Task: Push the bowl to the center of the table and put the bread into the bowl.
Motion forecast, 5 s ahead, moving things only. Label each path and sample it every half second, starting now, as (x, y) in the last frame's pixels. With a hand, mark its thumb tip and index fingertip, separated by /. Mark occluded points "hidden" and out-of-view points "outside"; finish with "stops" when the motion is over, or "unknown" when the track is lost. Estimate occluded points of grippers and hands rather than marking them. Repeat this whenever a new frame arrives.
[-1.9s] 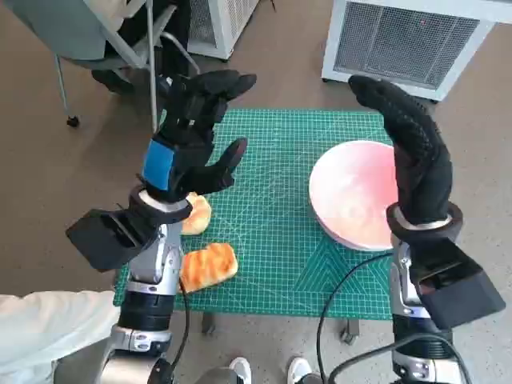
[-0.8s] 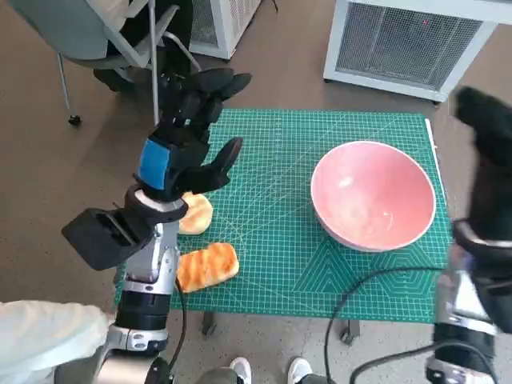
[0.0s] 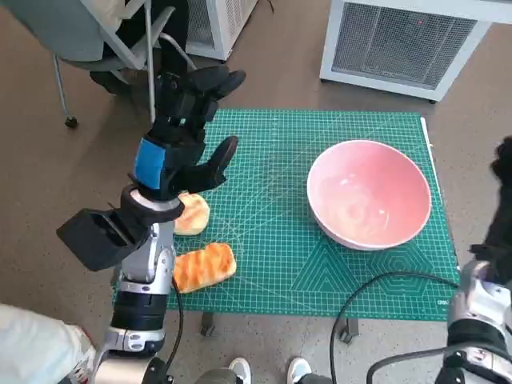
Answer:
pink bowl: (371, 195) (371, 195) (368, 194) (341, 187) (310, 186) (298, 186) stops
hand on the left: (235, 138)/(243, 75) (231, 141)/(239, 76) (222, 143)/(229, 78) (213, 146)/(220, 81) (206, 149)/(211, 84) (193, 165)/(195, 101) (176, 190)/(173, 127) (164, 243)/(181, 181) (164, 279)/(192, 220) (181, 293)/(207, 233) (201, 295)/(222, 235)
hand on the right: (510, 172)/(502, 146) (501, 171)/(472, 158) (468, 168)/(436, 161) (428, 157)/(397, 153) (399, 141)/(368, 140) (405, 118)/(367, 112) (433, 90)/(384, 75) (452, 106)/(379, 56) (453, 125)/(376, 61) (441, 133)/(366, 68) (435, 135)/(363, 73)

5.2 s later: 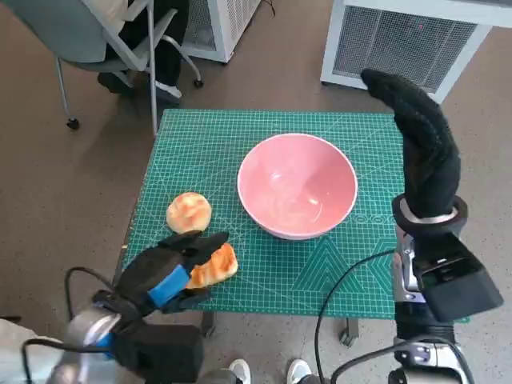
long striped bread: (203, 267) (203, 267) (202, 266) (201, 265) (200, 264) (211, 194) (233, 165) (260, 163) (288, 161) (298, 173) (297, 194)
hand on the left: (209, 294)/(227, 235) (224, 297)/(236, 240) (221, 291)/(235, 241) (218, 286)/(233, 243) (215, 280)/(232, 244) (228, 215)/(242, 169) (247, 188)/(264, 142) (269, 187)/(293, 146) (292, 185)/(322, 150) (290, 180)/(328, 136) (272, 172)/(319, 109)
hand on the right: (434, 136)/(363, 74) (434, 139)/(362, 79) (432, 140)/(362, 81) (430, 141)/(361, 83) (429, 142)/(360, 85) (429, 144)/(361, 87) (432, 145)/(363, 89) (435, 147)/(366, 91) (438, 150)/(370, 94) (443, 151)/(373, 93) (451, 153)/(375, 92)

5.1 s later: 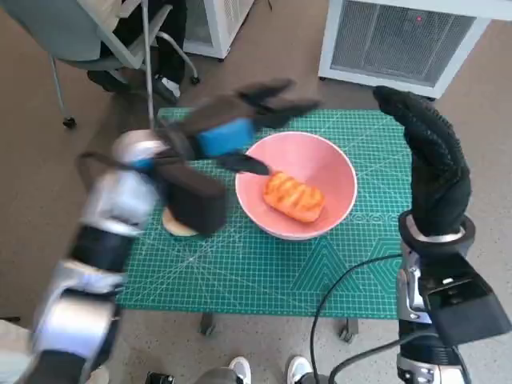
round bread bun: (189, 213) (189, 213) (189, 213) (189, 213) (189, 213) (189, 213) (196, 187) (205, 154) (265, 122) (279, 173) (290, 206)
hand on the left: (268, 170)/(318, 104) (198, 165)/(234, 93) (196, 190)/(229, 126) (193, 214)/(223, 158) (191, 224)/(219, 178) (194, 224)/(215, 184) (200, 202)/(221, 164) (206, 176)/(230, 139) (263, 145)/(292, 103) (274, 179)/(311, 149) (283, 195)/(324, 157)
hand on the right: (452, 154)/(376, 91) (454, 155)/(378, 92) (450, 154)/(374, 93) (446, 154)/(369, 93) (447, 154)/(369, 94) (448, 154)/(369, 94) (448, 153)/(368, 93) (447, 152)/(366, 92) (442, 152)/(362, 94) (445, 152)/(365, 93) (451, 153)/(370, 92)

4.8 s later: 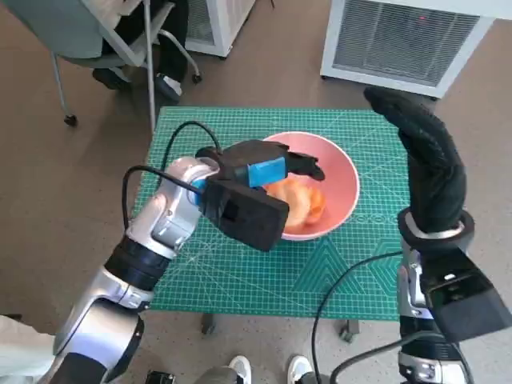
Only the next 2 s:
round bread bun: (287, 203) (293, 211) stops
hand on the left: (280, 200)/(322, 177) (288, 187)/(327, 128) (291, 152)/(298, 55) (273, 146)/(264, 59) (261, 154)/(254, 72)
hand on the right: (447, 152)/(366, 93) (457, 154)/(376, 91) (474, 156)/(385, 81) (485, 148)/(390, 69) (483, 138)/(385, 61)

